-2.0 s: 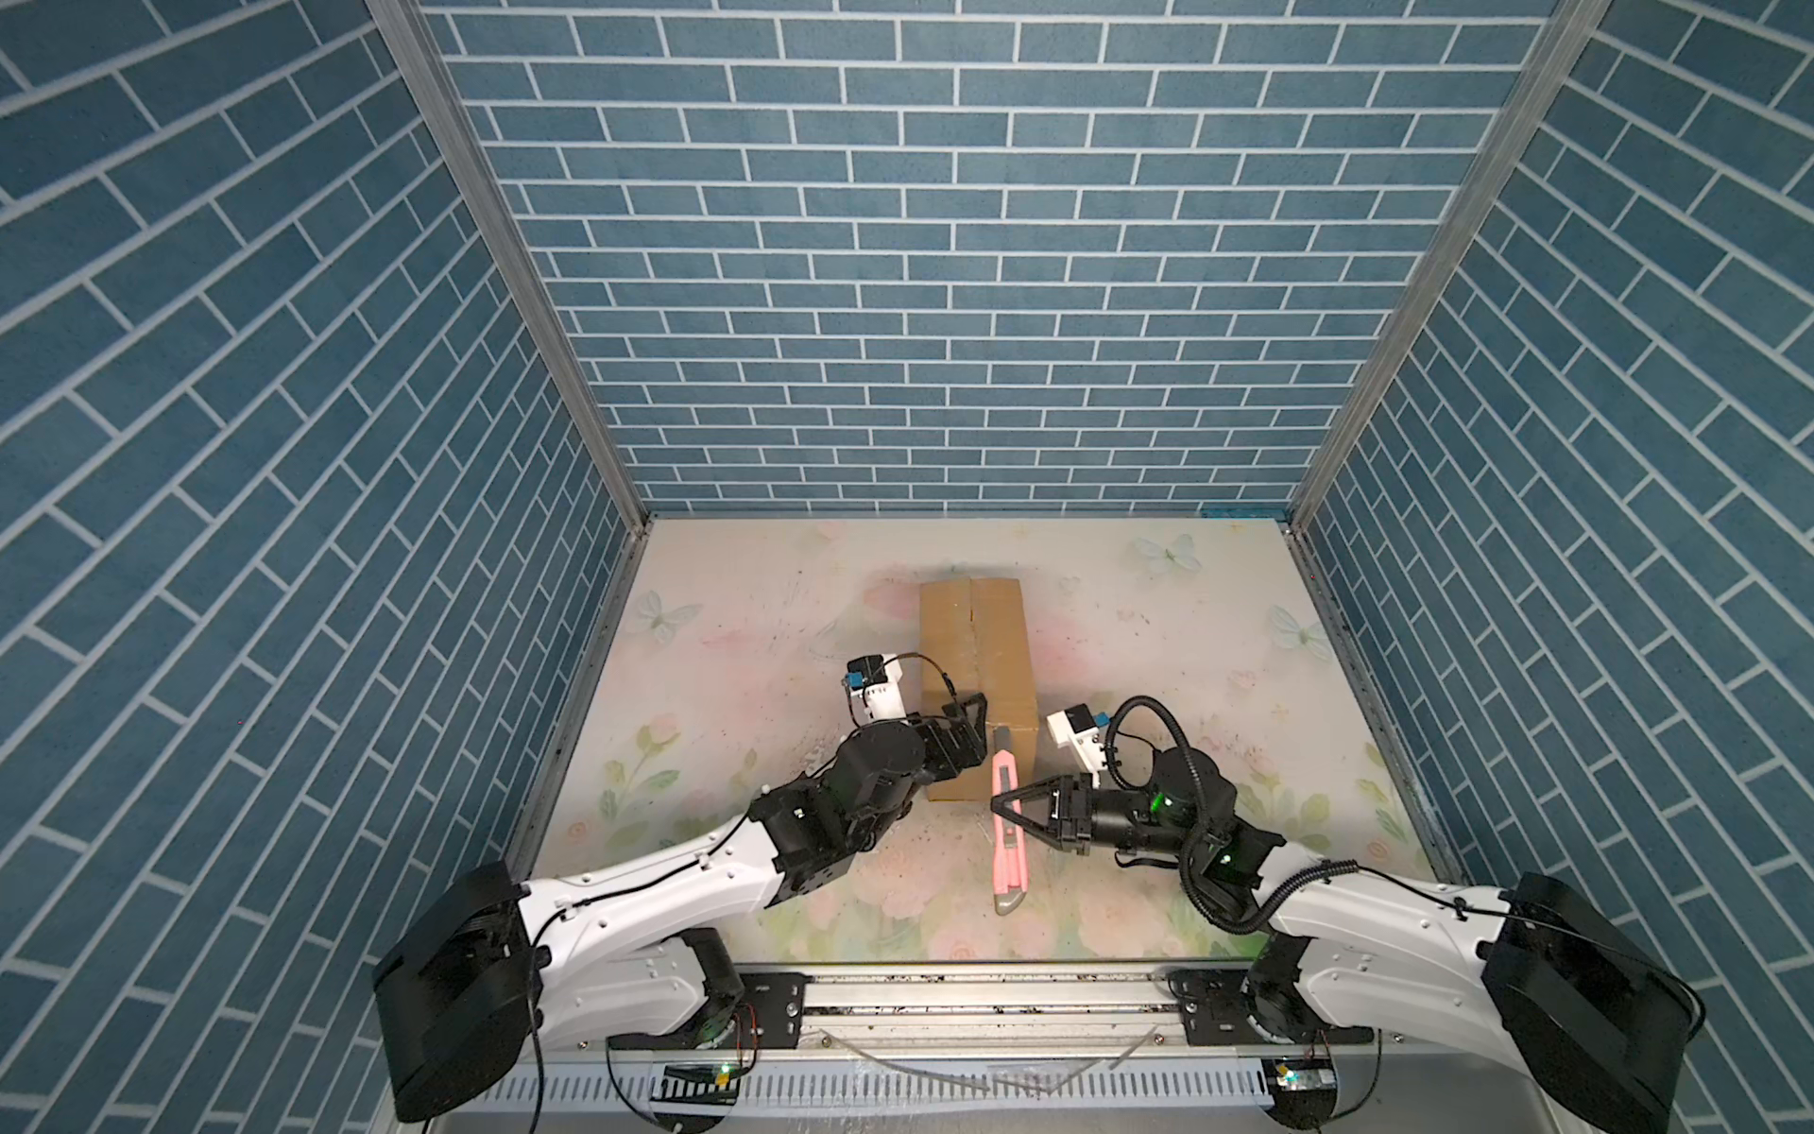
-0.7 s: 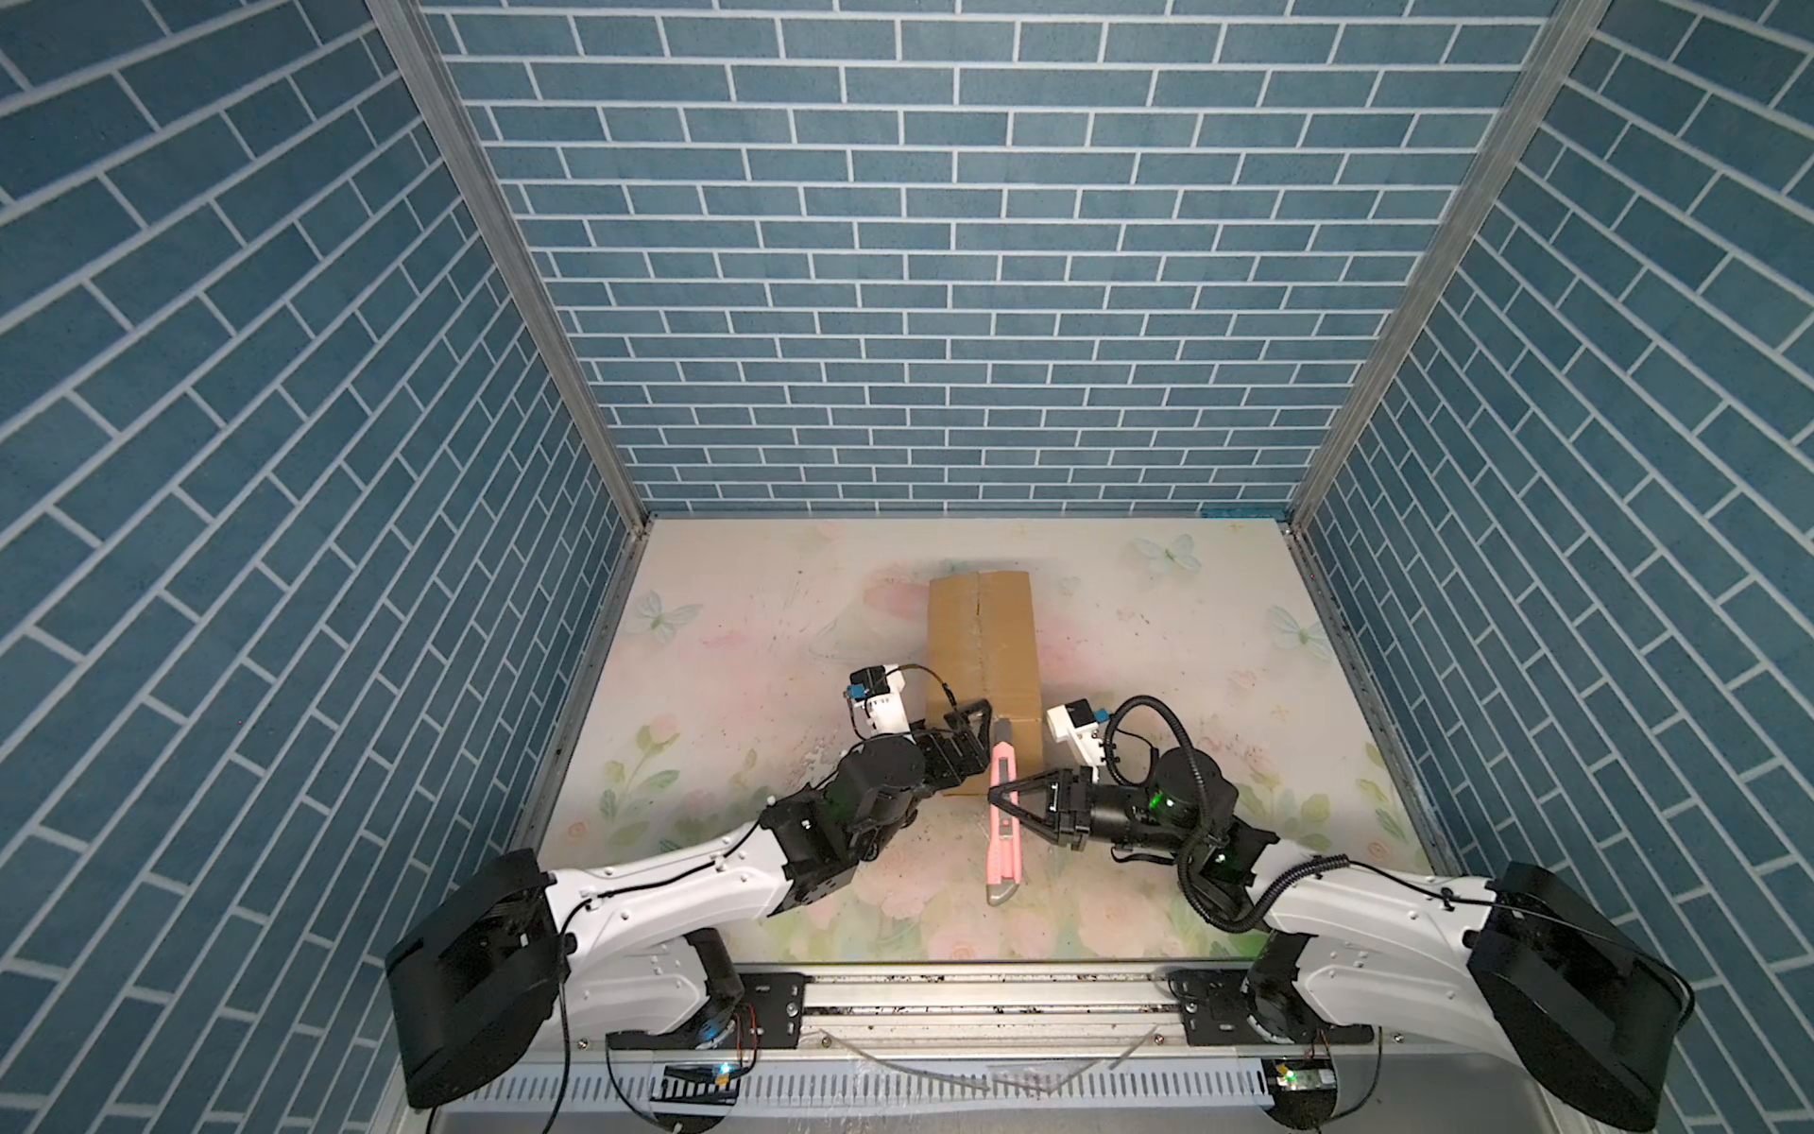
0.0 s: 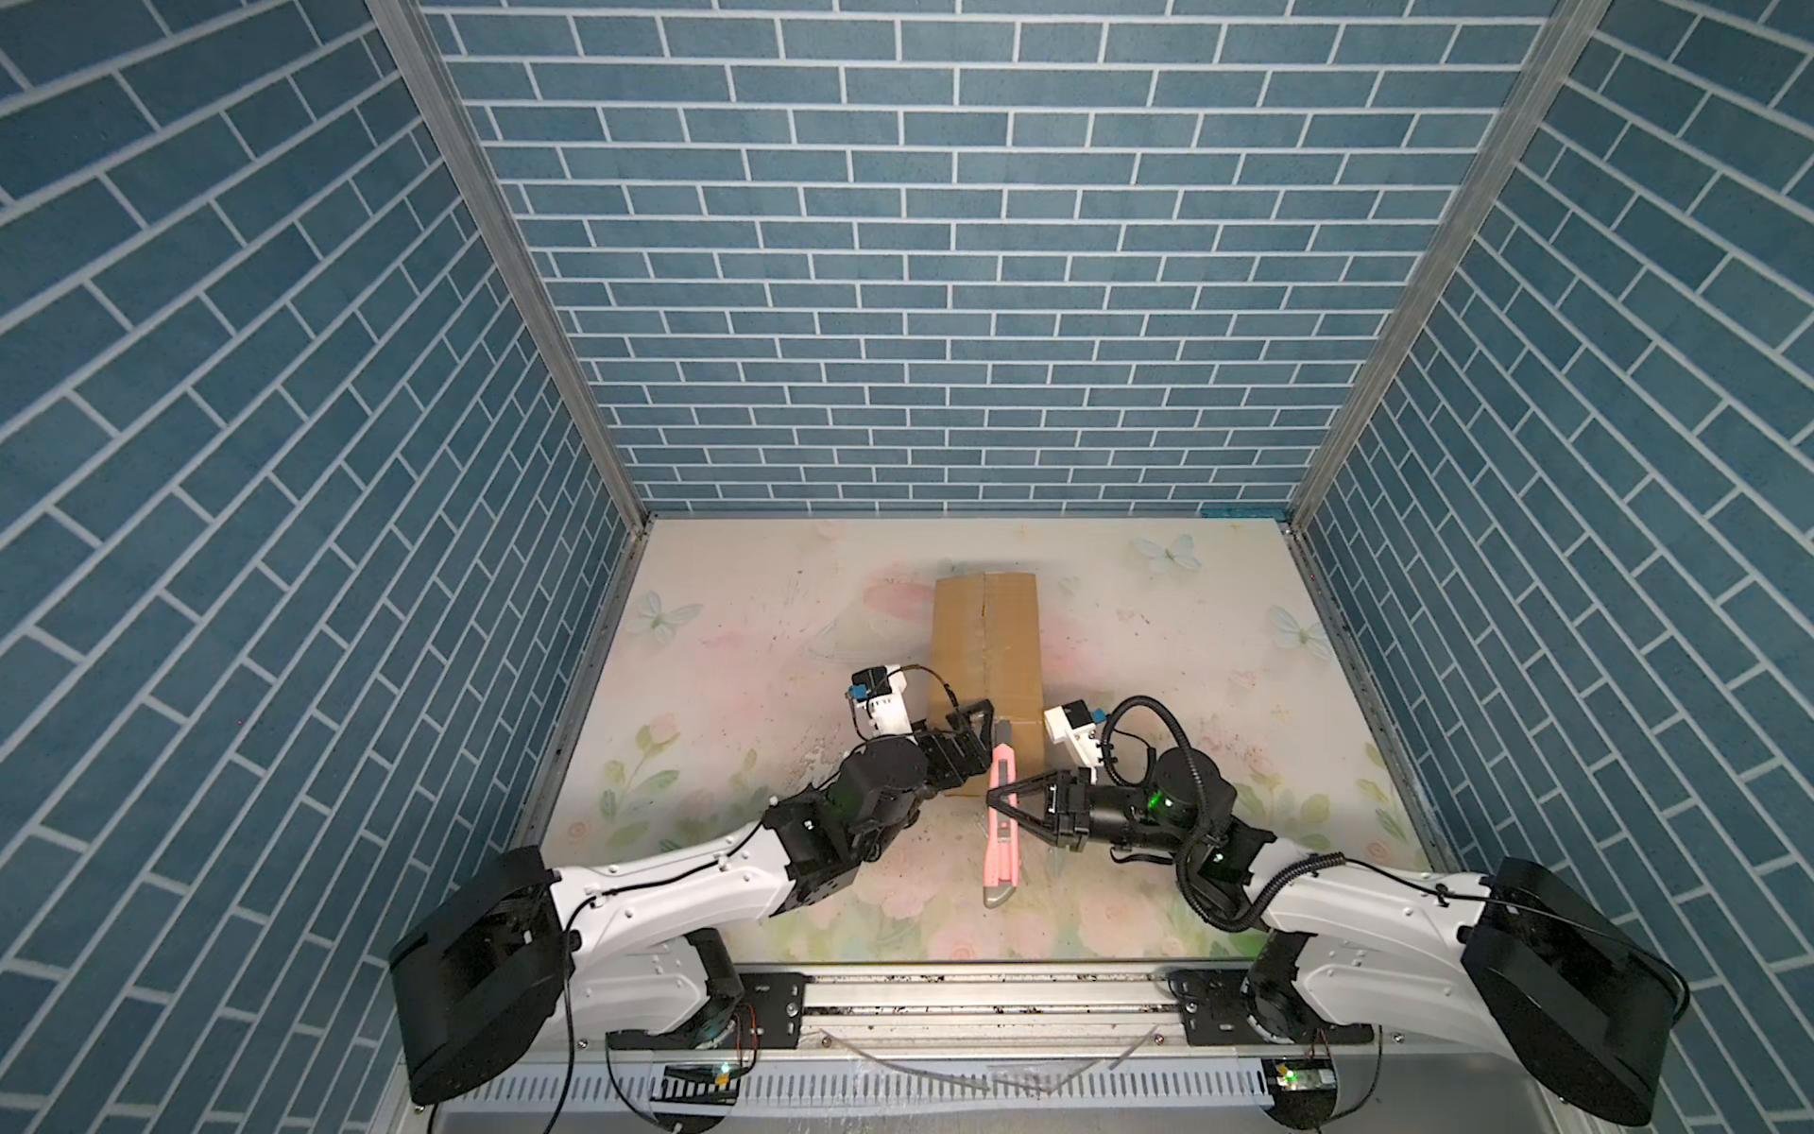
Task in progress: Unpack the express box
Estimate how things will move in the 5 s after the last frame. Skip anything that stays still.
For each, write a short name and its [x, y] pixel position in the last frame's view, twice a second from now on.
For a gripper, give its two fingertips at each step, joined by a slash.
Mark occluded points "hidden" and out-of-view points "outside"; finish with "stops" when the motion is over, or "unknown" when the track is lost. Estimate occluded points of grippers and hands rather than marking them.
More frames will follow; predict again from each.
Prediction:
brown cardboard box: [989, 683] [989, 683] [1005, 687] [1015, 684] [1022, 681] [1022, 689] [1020, 700] [1001, 714] [1001, 714] [979, 703] [953, 701]
pink utility knife: [1001, 816] [1001, 816] [1023, 821] [1045, 820] [1054, 813] [1083, 805] [1120, 797] [1120, 799] [1103, 782] [1080, 753] [1057, 731]
robot's left gripper: [933, 724]/[991, 708] [933, 724]/[990, 709] [919, 722]/[974, 708] [884, 699]/[946, 685] [934, 559]/[989, 553] [971, 553]/[1019, 559] [968, 598]/[1016, 605] [900, 642]/[959, 643] [855, 641]/[919, 635] [905, 585]/[957, 582] [888, 603]/[939, 601]
robot's right gripper: [989, 799]/[989, 802] [988, 801]/[988, 804] [1018, 798]/[1019, 801] [1034, 804]/[1036, 807] [1044, 795]/[1046, 798] [1050, 792]/[1052, 796] [1105, 777]/[1110, 781] [1109, 783]/[1117, 786] [1093, 769]/[1100, 773] [1071, 736]/[1079, 740] [1046, 711]/[1054, 714]

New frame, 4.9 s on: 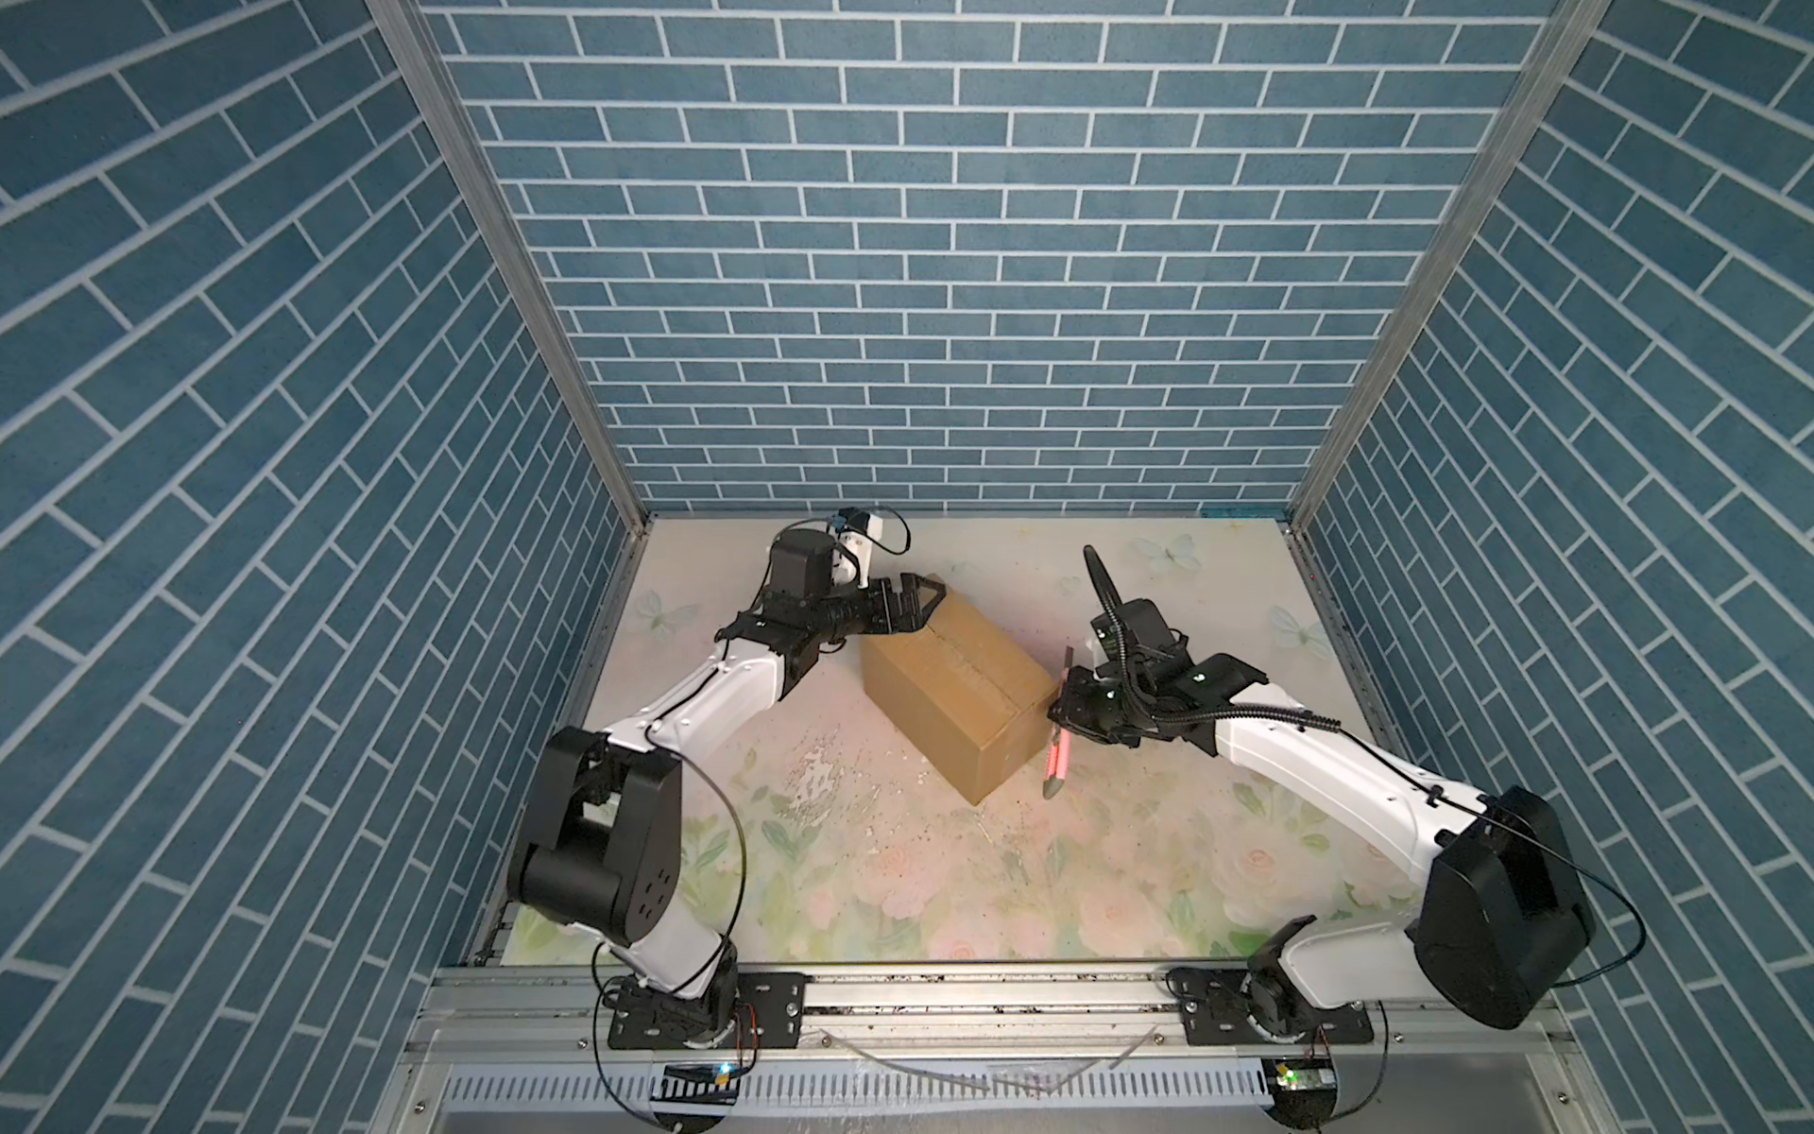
brown cardboard box: [961, 695] [921, 726] [927, 743] stops
pink utility knife: [1063, 729] [1035, 743] [1060, 782] [1062, 817] [1054, 833] [1048, 839] stops
robot's left gripper: [896, 593]/[946, 591] [848, 641]/[906, 637] [849, 660]/[907, 655] [828, 682]/[888, 674] stops
robot's right gripper: [1049, 713]/[1057, 716] [1021, 728]/[1029, 731] [1043, 768]/[1049, 770] [1059, 818]/[1063, 821] [1039, 818]/[1041, 821] [1030, 823]/[1033, 826] stops

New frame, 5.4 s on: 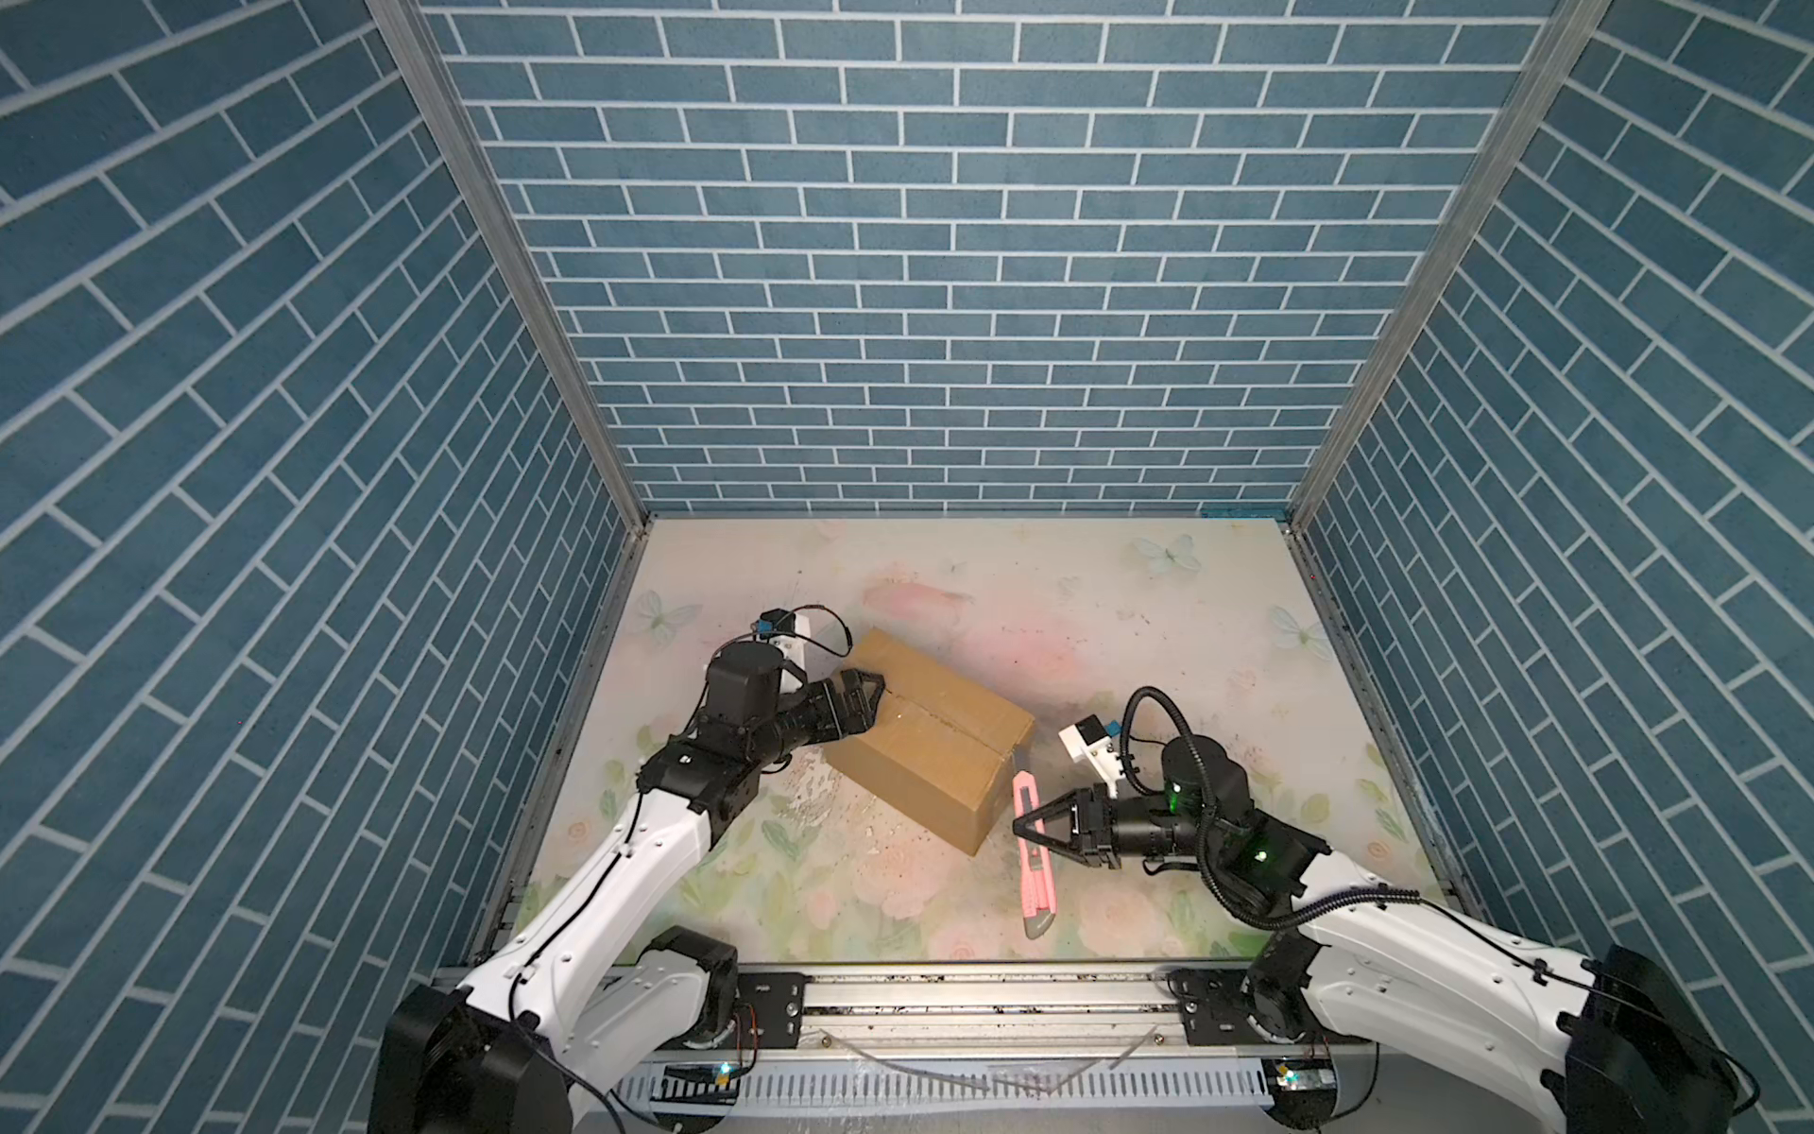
brown cardboard box: [927, 740] [932, 741] [937, 743] [946, 745] [942, 751] [943, 756] [953, 748] [960, 737] [956, 727] [961, 720] [967, 714]
pink utility knife: [1032, 845] [1021, 845] [1011, 845] [1019, 850] [1023, 858] [1025, 871] [1024, 875] [1021, 874] [1011, 866] [1001, 868] [993, 870]
robot's left gripper: [824, 694]/[883, 683] [830, 693]/[889, 683] [836, 692]/[895, 682] [833, 695]/[893, 685] [810, 671]/[875, 661] [808, 703]/[872, 687] [890, 767]/[956, 760] [913, 749]/[978, 741] stops
robot's right gripper: [1015, 828]/[1017, 831] [1005, 825]/[1006, 828] [995, 833]/[996, 836] [1005, 836]/[1006, 838] [1008, 843]/[1009, 845] [1009, 856]/[1011, 858] [1008, 859]/[1010, 862] [1005, 862]/[1006, 864] [993, 852]/[995, 855] [986, 855]/[987, 858] [975, 859]/[977, 862]

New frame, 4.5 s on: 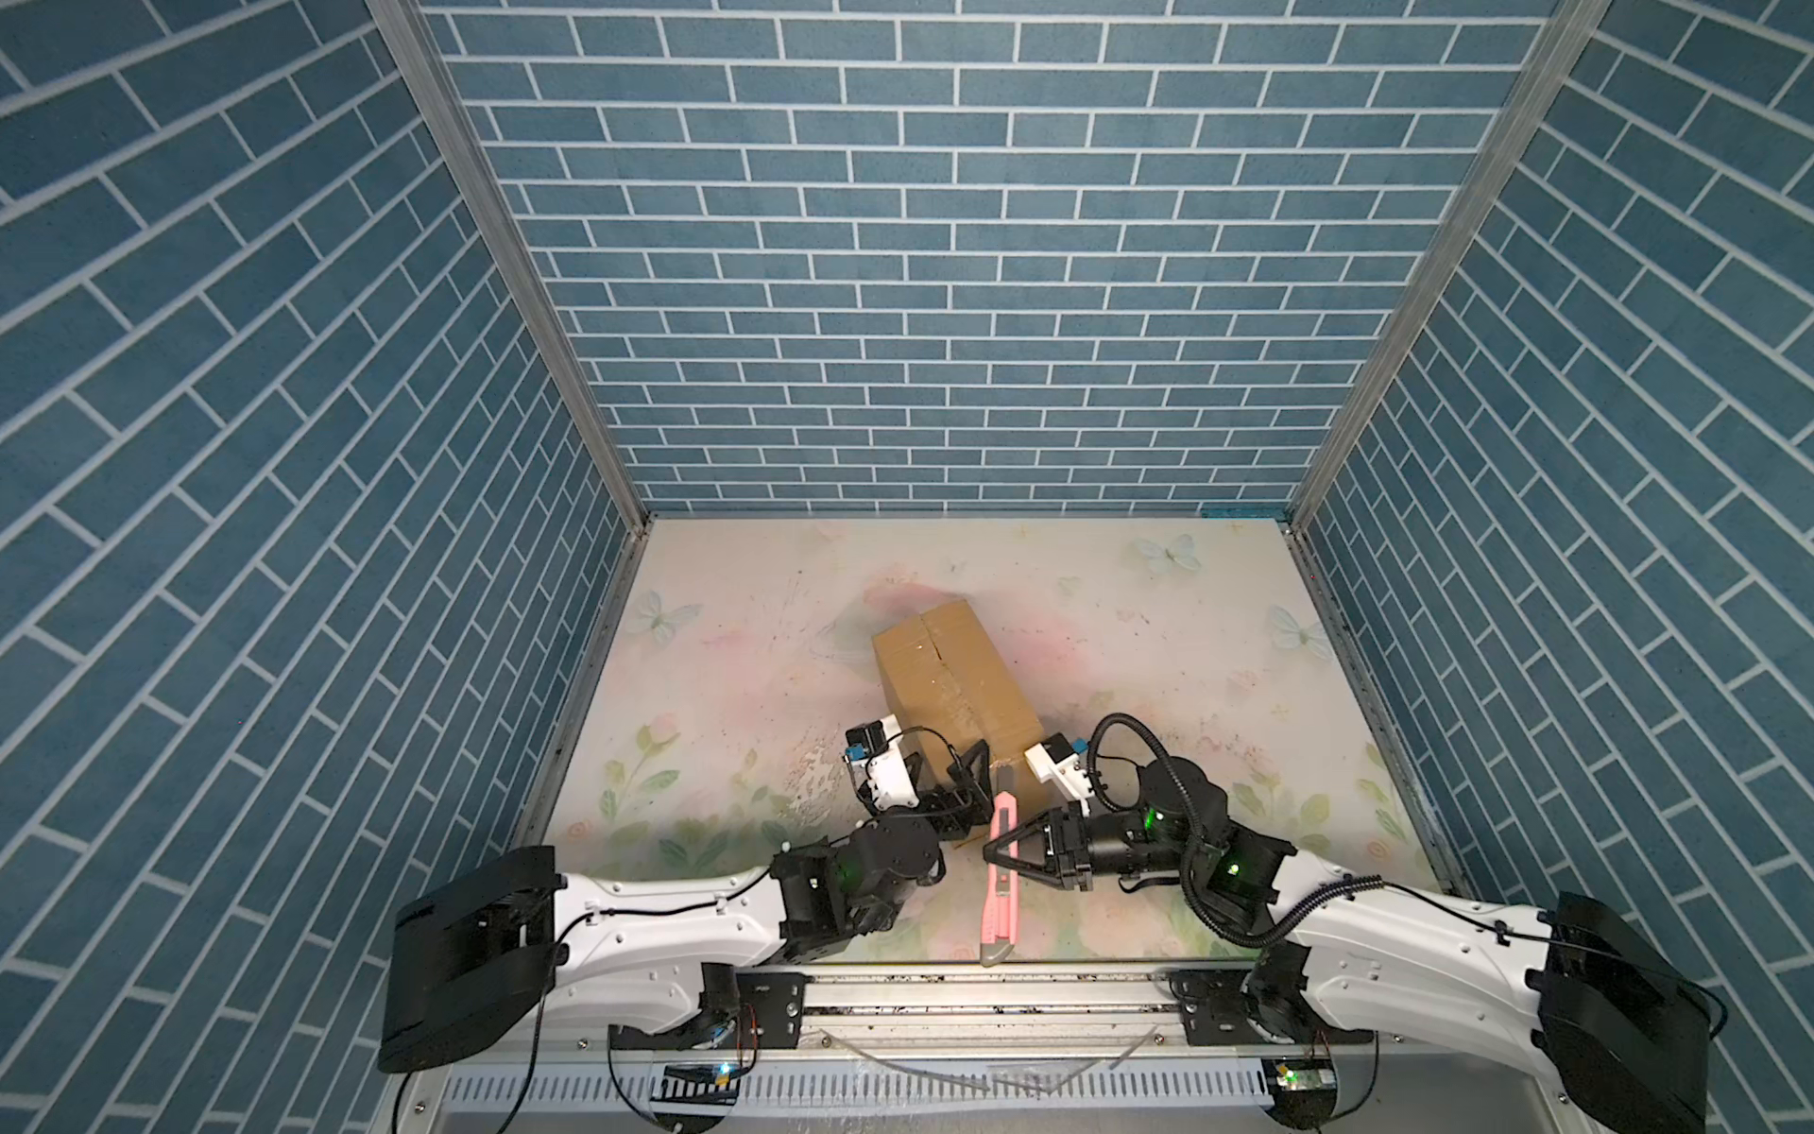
pink utility knife: [1001, 868] [993, 870] [999, 871] [1007, 876] [1009, 875] [1005, 870] [1003, 868] [1009, 860] [1016, 850] [1021, 802] [1023, 695]
robot's left gripper: [923, 757]/[986, 748] [922, 753]/[983, 744] [855, 735]/[914, 721] [840, 724]/[908, 713] [872, 715]/[938, 707] [877, 713]/[941, 705] [878, 712]/[942, 703] [879, 712]/[943, 703] [882, 721]/[946, 711] [911, 662]/[965, 662] [991, 599]/[1002, 590]
robot's right gripper: [986, 855]/[987, 858] [975, 859]/[977, 862] [984, 859]/[986, 862] [994, 864]/[997, 867] [991, 863]/[994, 866] [991, 857]/[994, 860] [989, 856]/[991, 858] [986, 850]/[988, 853] [993, 859]/[996, 861] [1013, 763]/[1017, 764] [1011, 681]/[1014, 684]

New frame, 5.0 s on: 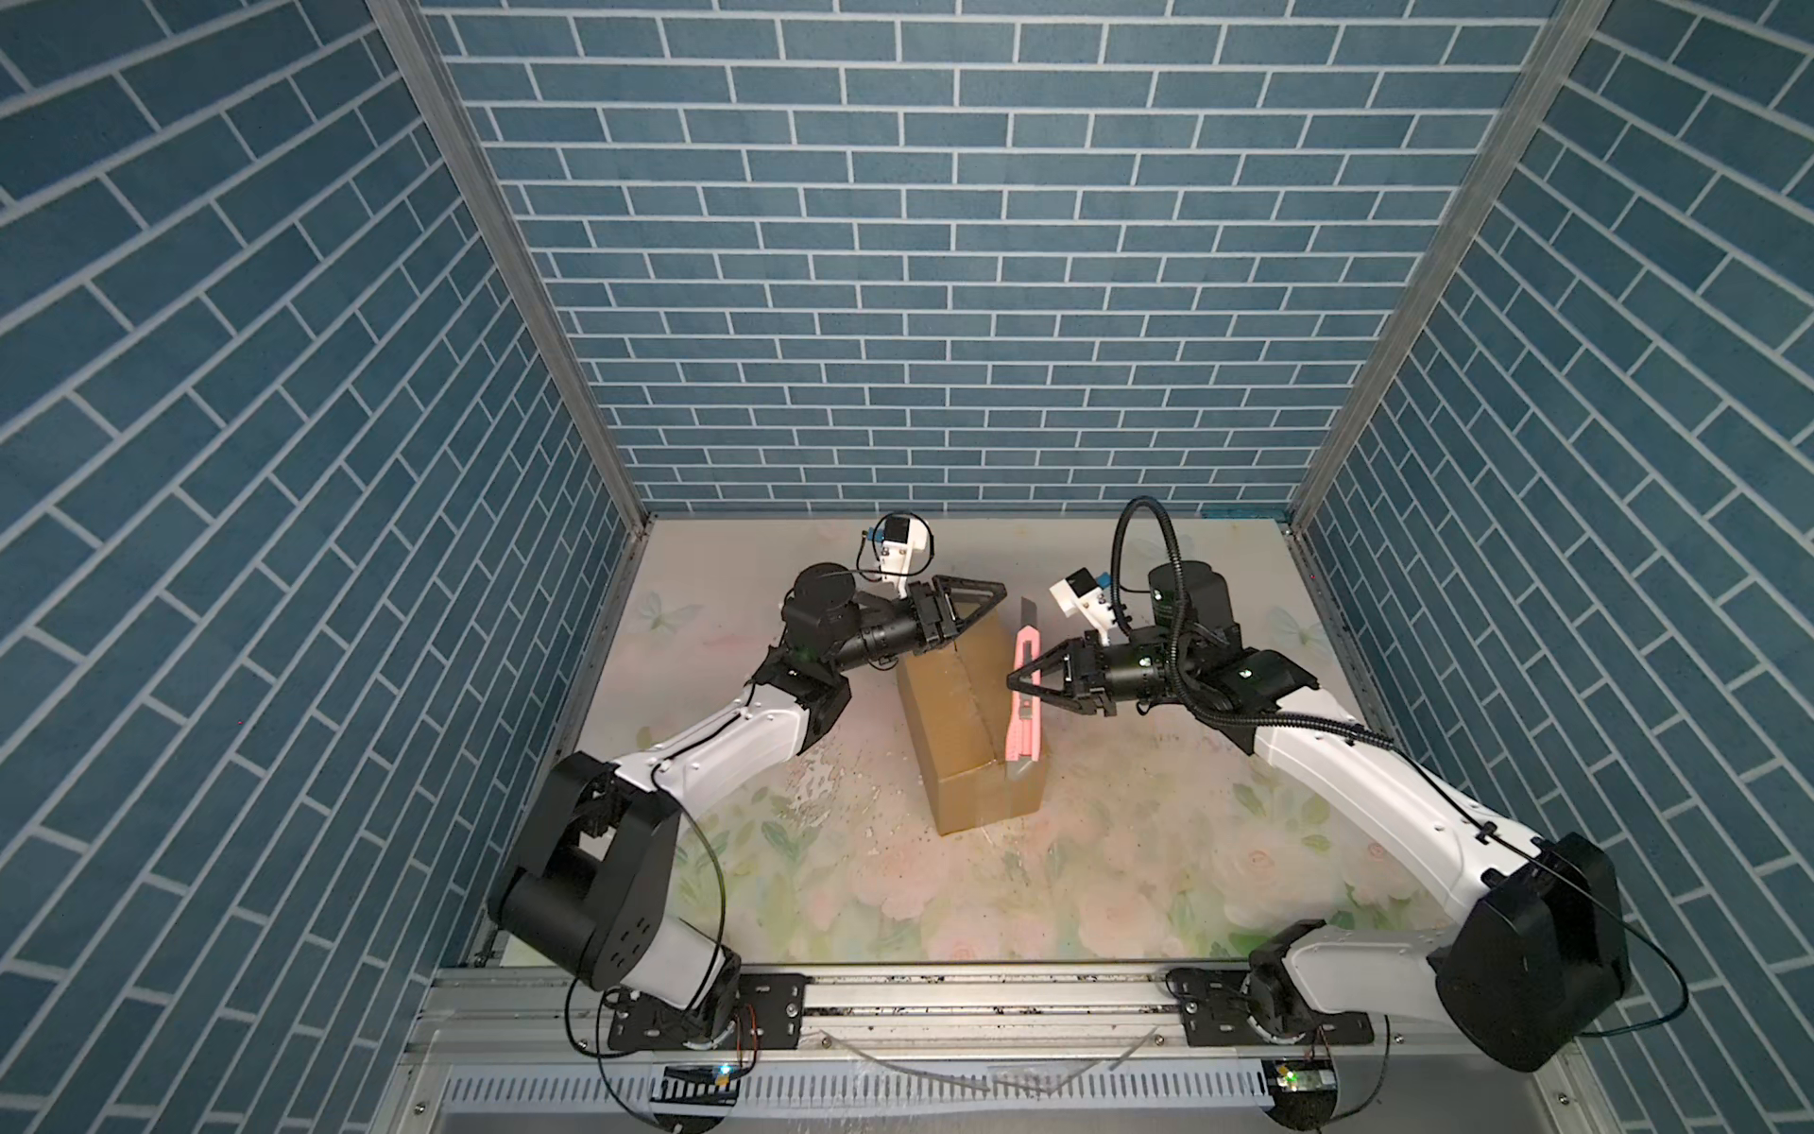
pink utility knife: [1023, 695] [1015, 658] [1012, 644] [1009, 635] [1006, 624] [1003, 612] [1003, 612] [1001, 615] [1026, 624] [1094, 655] [1068, 649]
robot's left gripper: [991, 599]/[1002, 590] [1010, 594]/[1014, 587] [1016, 592]/[1019, 587] [1019, 585]/[1020, 584] [1014, 573]/[1015, 571] [1008, 560]/[1008, 559] [1008, 555]/[1009, 553] [998, 562]/[999, 560] [984, 585]/[993, 574] [903, 661]/[941, 657] [877, 746]/[938, 743]
robot's right gripper: [1011, 680]/[1014, 684] [1002, 646]/[1004, 649] [998, 631]/[1000, 634] [995, 625]/[997, 628] [994, 612]/[995, 616] [990, 601]/[992, 607] [985, 602]/[987, 606] [982, 607]/[983, 610] [1005, 618]/[1006, 620] [1074, 650]/[1080, 652] [1060, 663]/[1068, 665]

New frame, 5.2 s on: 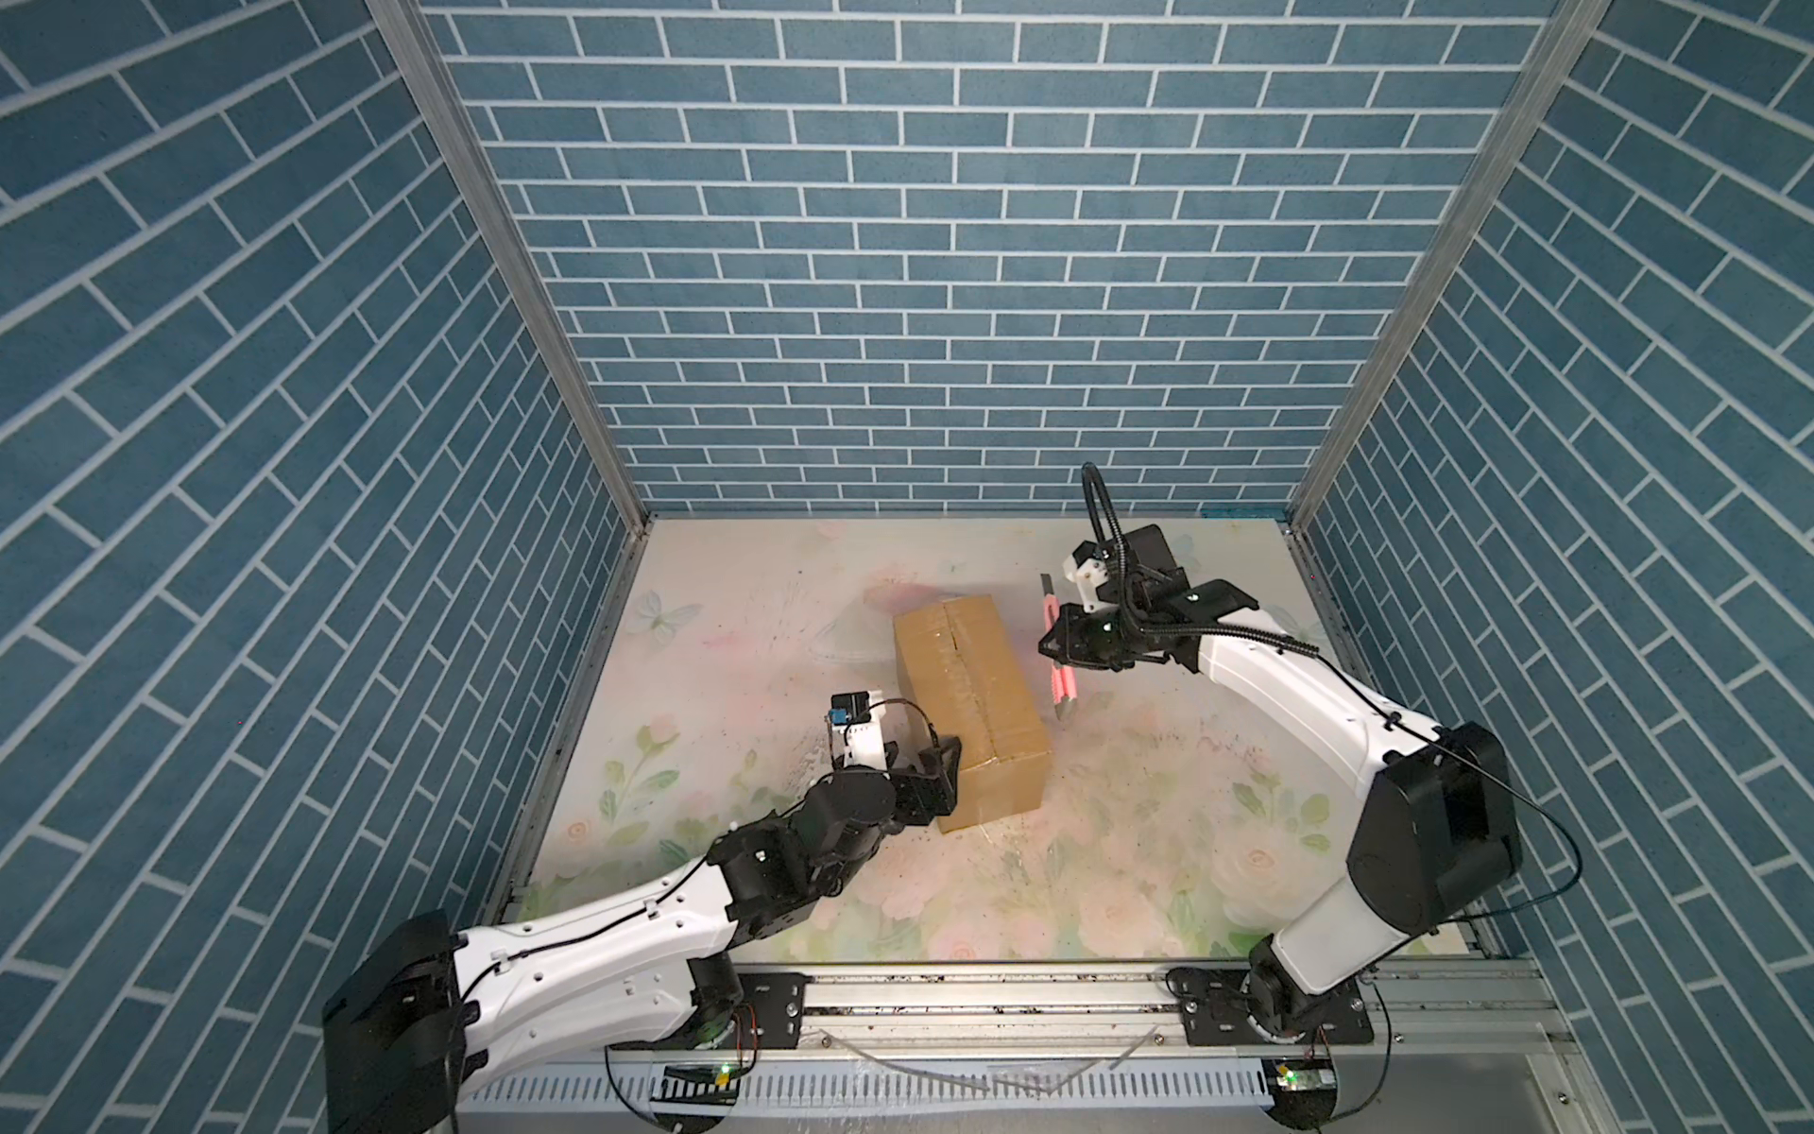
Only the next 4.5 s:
pink utility knife: [1057, 646] [1076, 669] [1095, 692] [1114, 714] [1081, 784] [1049, 853] [1042, 848] [1034, 847] stops
robot's left gripper: [899, 746]/[958, 744] [936, 753]/[994, 751] [948, 721]/[1012, 719] [811, 634]/[871, 613] [836, 605]/[890, 596] [846, 594]/[897, 589] [850, 593]/[901, 588] [851, 591]/[901, 586] [865, 610]/[915, 607] [865, 672]/[923, 672]
robot's right gripper: [1042, 647]/[1050, 648] [997, 628]/[1002, 629] [1030, 614]/[1037, 614] [1092, 709]/[1100, 709] [1039, 851]/[1045, 851] [1025, 848]/[1030, 848] [1015, 841]/[1020, 842] [1013, 841]/[1018, 842] [1000, 840]/[1004, 841] [991, 835]/[995, 836]

